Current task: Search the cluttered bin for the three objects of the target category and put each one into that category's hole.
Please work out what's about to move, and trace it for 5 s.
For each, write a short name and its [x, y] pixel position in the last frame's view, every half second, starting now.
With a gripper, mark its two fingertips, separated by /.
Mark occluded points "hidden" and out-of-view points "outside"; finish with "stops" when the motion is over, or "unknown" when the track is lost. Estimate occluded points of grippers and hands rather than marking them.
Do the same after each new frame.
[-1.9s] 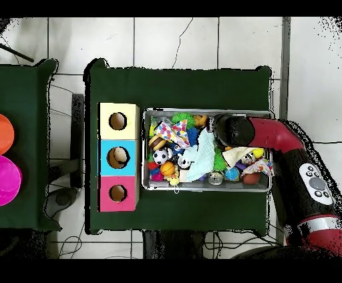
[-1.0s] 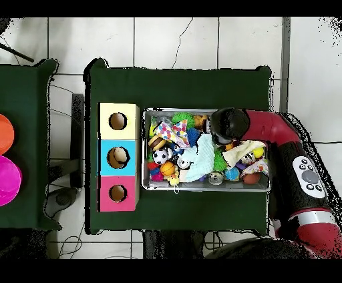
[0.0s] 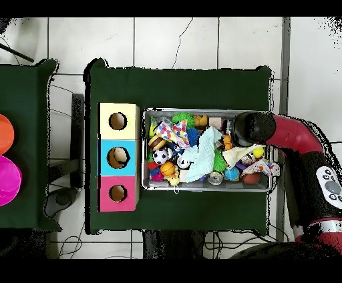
gripper: [225, 128]/[235, 128] [224, 129]/[234, 130] [222, 129]/[232, 129] [221, 130]/[230, 130] [221, 130]/[231, 130] [221, 130]/[231, 130] [221, 130]/[231, 130] [221, 130]/[231, 130] [227, 130]/[227, 130] stops

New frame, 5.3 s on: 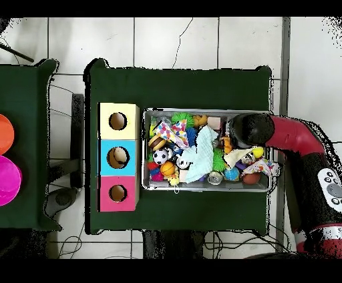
gripper: [231, 128]/[231, 128] [237, 125]/[237, 125] [235, 122]/[235, 122] [227, 124]/[227, 124] [222, 127]/[222, 127] [216, 125]/[216, 125] [212, 121]/[212, 121] [210, 119]/[210, 119] [202, 125]/[202, 125] [194, 124]/[194, 124] [187, 125]/[187, 125]

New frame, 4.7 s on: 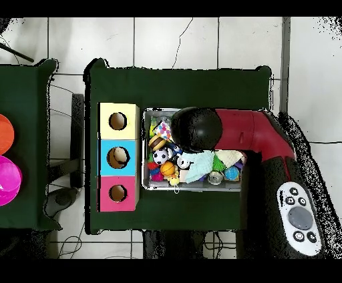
crumpled clear plastic wrapper: hidden hidden hidden hidden [162, 123] [157, 124] [149, 127] [143, 127] [141, 126] [139, 128] [133, 133]
gripper: [192, 124]/[192, 124] [183, 125]/[183, 125] [172, 133]/[172, 133] [161, 133]/[161, 133] [153, 133]/[153, 133] [150, 131]/[150, 131] [143, 134]/[143, 134] [139, 133]/[139, 133] [138, 129]/[138, 129] [137, 130]/[137, 130] [129, 137]/[129, 137]

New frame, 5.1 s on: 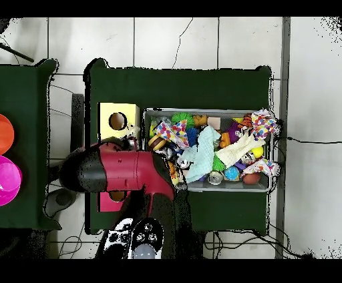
crumpled clear plastic wrapper: [131, 135] [130, 141] [129, 145] [127, 146] stops
gripper: [127, 139]/[127, 139] [126, 147]/[126, 147] [127, 150]/[127, 150] [125, 151]/[125, 151] [122, 153]/[122, 153] [121, 154]/[121, 154] [124, 155]/[124, 155] [124, 155]/[124, 155] [124, 150]/[124, 150] stops

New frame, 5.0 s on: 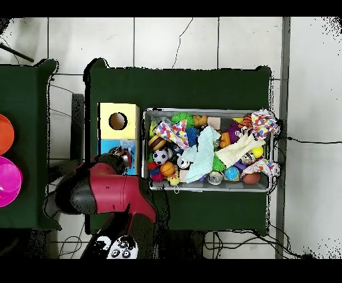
crumpled clear plastic wrapper: [127, 148] [125, 147] [123, 149] [122, 151] [121, 154] [120, 156] [120, 156] [123, 155] [128, 155] [126, 155] [122, 155]
yellow, blue and pink box with three holes: [119, 157] [119, 157] [119, 157] [119, 157] [119, 157] [119, 157] [119, 157] [121, 157] [126, 157] [125, 157] [121, 157]
magenta plastic bucket: [3, 182] [4, 186] [6, 192] stops
gripper: [125, 148]/[125, 148] [125, 147]/[125, 147] [124, 150]/[124, 150] [125, 154]/[125, 154] [128, 159]/[128, 159] [124, 163]/[134, 162] [125, 163]/[135, 161] [135, 157]/[145, 156] [140, 155]/[151, 154] [137, 155]/[148, 154] [133, 156]/[144, 155]

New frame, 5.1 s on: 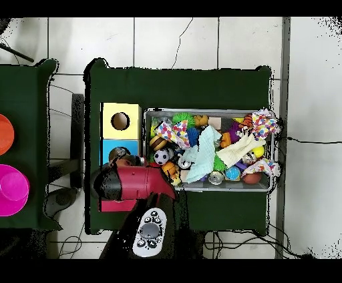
gripper: [133, 156]/[144, 155] [129, 155]/[140, 153] [131, 150]/[142, 148] [136, 149]/[148, 148] [161, 135]/[173, 136] [185, 120]/[198, 121] [188, 117]/[201, 118] [191, 117]/[203, 117] [194, 119]/[206, 119] [191, 121]/[203, 121] [192, 124]/[203, 123]

